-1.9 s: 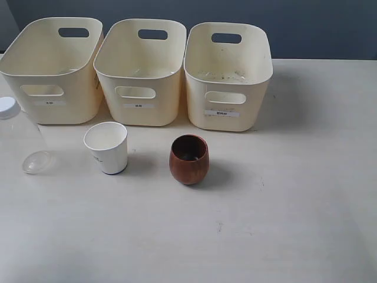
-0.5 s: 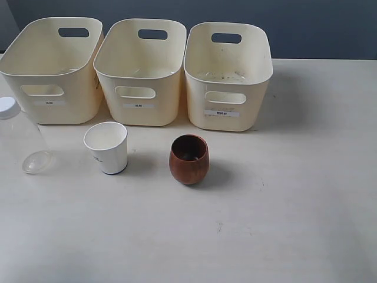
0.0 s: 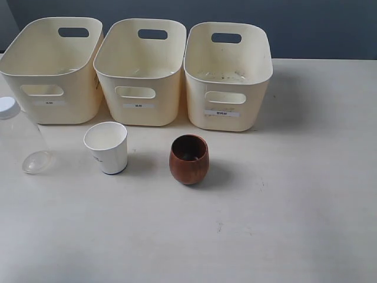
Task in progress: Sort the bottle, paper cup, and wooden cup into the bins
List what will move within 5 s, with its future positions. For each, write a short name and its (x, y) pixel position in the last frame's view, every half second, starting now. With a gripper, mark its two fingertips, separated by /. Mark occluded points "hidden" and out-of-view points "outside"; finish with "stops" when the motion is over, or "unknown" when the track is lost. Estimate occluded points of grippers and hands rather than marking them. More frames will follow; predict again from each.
brown wooden cup: (189, 159) (189, 159) (189, 159) (189, 159) (189, 159) (189, 159) (181, 143) (85, 12) (66, 44) (73, 56) hidden
robot's right gripper: outside outside (259, 63)/(259, 63) (183, 134)/(198, 106) (171, 160)/(185, 131) (165, 171)/(179, 142) (176, 161)/(177, 158) (67, 16)/(70, 12) (57, 61)/(59, 58) (48, 55)/(57, 40) (76, 117)/(83, 96)

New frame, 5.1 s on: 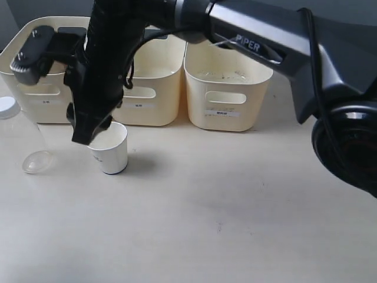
white paper cup: (107, 147) (107, 147) (107, 147) (87, 96) (108, 89) (130, 83) (143, 79) (145, 81) (146, 82) (146, 82) hidden
robot's right gripper: (82, 138)/(89, 116) (96, 166)/(102, 144) (100, 163)/(103, 141) (87, 112)/(88, 111) (126, 32)/(127, 31) (143, 61)/(145, 58) (131, 57)/(139, 46) (16, 64)/(37, 30) outside/(12, 83) outside/(13, 84) outside/(7, 89)

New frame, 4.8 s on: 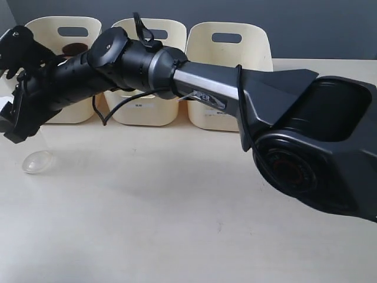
clear plastic bottle with white cap: (22, 137) (22, 137) (22, 137) (19, 106) (15, 74) (99, 53) (183, 31) (225, 36) (224, 47) (224, 57) (226, 66)
robot's right gripper: outside/(16, 95) outside/(12, 92) outside/(9, 96) outside/(7, 97) outside outside outside outside (212, 9)/outside (208, 37)/(225, 27) (213, 36)/(231, 28)

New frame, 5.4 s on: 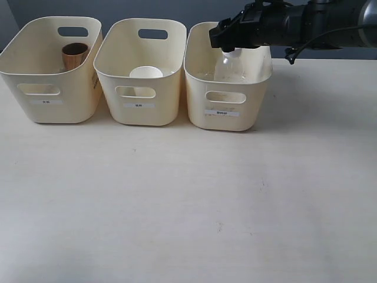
robot's right gripper: (210, 37)/(234, 27) (215, 18)/(237, 10) outside outside outside outside outside outside outside outside outside

